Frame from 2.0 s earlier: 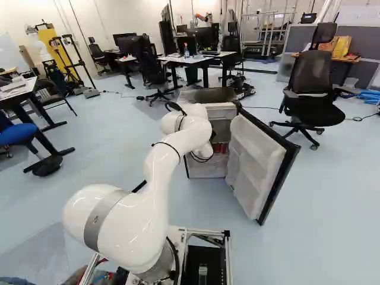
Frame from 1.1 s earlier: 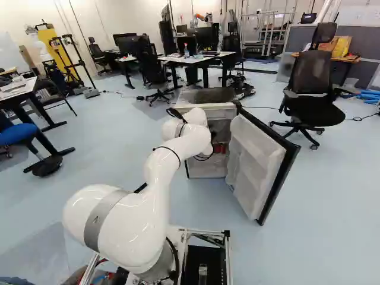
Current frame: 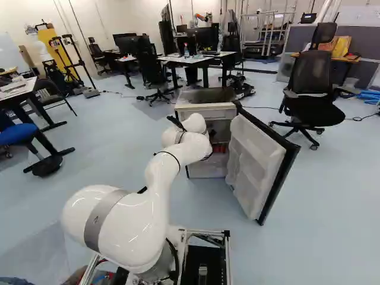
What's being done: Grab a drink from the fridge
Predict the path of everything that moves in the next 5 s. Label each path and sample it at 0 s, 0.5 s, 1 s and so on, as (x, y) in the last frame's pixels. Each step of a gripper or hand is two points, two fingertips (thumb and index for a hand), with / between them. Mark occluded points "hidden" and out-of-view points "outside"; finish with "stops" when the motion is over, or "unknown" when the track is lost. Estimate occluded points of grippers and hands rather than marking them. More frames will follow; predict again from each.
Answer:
robot gripper: (197, 146)/(211, 146) (197, 146)/(211, 146) (197, 144)/(212, 144) (198, 144)/(212, 144) (198, 145)/(212, 145) (199, 147)/(211, 147) (201, 147)/(208, 147) (201, 143)/(208, 143) (200, 140)/(207, 140) (199, 137)/(206, 137) (197, 135)/(205, 135)

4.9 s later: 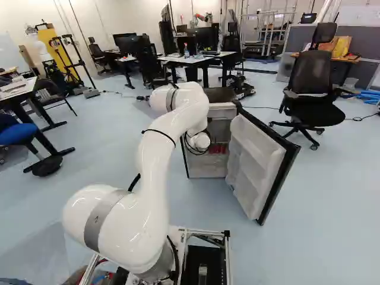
robot gripper: (198, 135)/(205, 135) (195, 134)/(203, 134) (193, 132)/(201, 132) (191, 131)/(199, 131) (189, 129)/(198, 129) (187, 126)/(197, 126) (186, 123)/(195, 123) (185, 120)/(194, 120) (184, 117)/(194, 117) (184, 112)/(194, 112) (184, 106)/(194, 106)

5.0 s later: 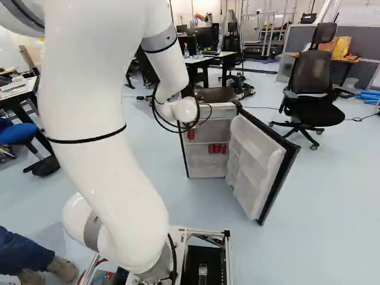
robot gripper: (184, 106)/(194, 106) (185, 101)/(195, 101) (187, 98)/(197, 98) (191, 96)/(199, 96) (195, 95)/(204, 95) (198, 94)/(206, 94) (200, 94)/(208, 94) (195, 94)/(211, 94) (193, 95)/(213, 95) (195, 95)/(216, 95) (202, 96)/(225, 98)

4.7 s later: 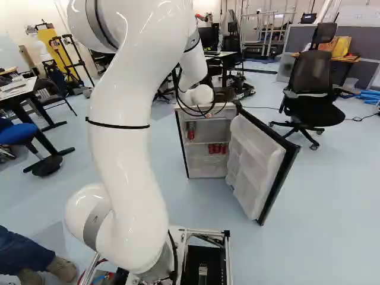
robot gripper: (197, 96)/(218, 96) (206, 97)/(229, 99) (217, 100)/(241, 103) (228, 112)/(255, 110) (235, 110)/(261, 113) (242, 108)/(268, 115) (249, 106)/(275, 118) (253, 107)/(278, 122) (258, 109)/(280, 123) (263, 110)/(284, 124) (269, 113)/(288, 129)

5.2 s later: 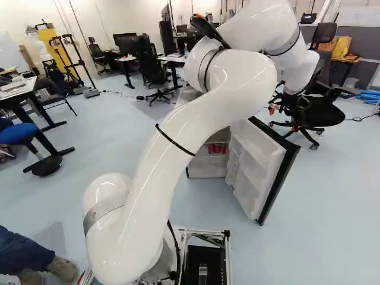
black mini fridge door: (259, 164) (259, 164) (259, 164) (259, 164) (257, 165) (248, 165) (239, 166) (233, 166) (228, 165) (223, 165) (219, 163)
blue stool with black base: (27, 145) (27, 145) (27, 145) (27, 145) (27, 145) (27, 145) (27, 145) (46, 138) (78, 126) (102, 115) (111, 113)
robot gripper: (271, 115)/(290, 132) (271, 116)/(288, 134) (269, 119)/(286, 136) (265, 122)/(284, 139) (261, 124)/(282, 141) (256, 126)/(277, 143) (252, 129)/(271, 146) (247, 131)/(267, 148) (242, 134)/(264, 149) (236, 138)/(259, 151) (230, 141)/(254, 152)
hand on the left: outside outside outside outside outside outside (5, 127)/(2, 131) (25, 121)/(22, 124) (57, 110)/(56, 114) (83, 100)/(82, 105) (82, 95)/(81, 100)
hand on the right: outside outside outside outside outside outside (36, 131)/(33, 137) (54, 124)/(53, 129) (84, 112)/(85, 115) (108, 103)/(111, 104) (109, 97)/(111, 100)

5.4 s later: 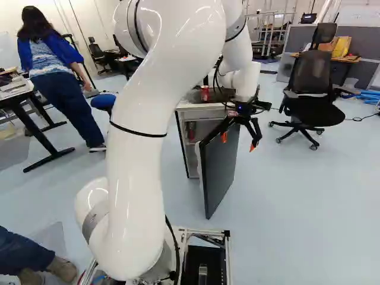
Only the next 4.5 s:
black mini fridge door: (217, 162) (216, 161) (214, 159) (213, 157) (212, 155) (210, 154) (210, 152) (209, 150) stops
robot gripper: (224, 142)/(250, 151) (221, 142)/(247, 149) (218, 142)/(244, 146) (214, 140)/(241, 142) (211, 138)/(236, 139) (207, 135)/(232, 136) (202, 133)/(227, 133) (198, 130)/(223, 129) (196, 127)/(220, 126) (193, 125)/(217, 124)
hand on the left: (43, 88)/(42, 91) (45, 81)/(43, 84) (44, 78)/(43, 81) (45, 78)/(43, 82) (47, 79)/(45, 83) (48, 80)/(46, 84) (60, 75)/(58, 78) (68, 70)/(66, 73) (55, 77)/(54, 80) (50, 81)/(49, 85)
hand on the right: (91, 88)/(90, 92) (88, 77)/(89, 80) (77, 68)/(79, 71) (71, 64)/(72, 67) (69, 64)/(71, 67) (67, 63)/(69, 66) (70, 63)/(72, 67) (76, 65)/(77, 68) (85, 70)/(87, 73) (82, 74)/(83, 77)

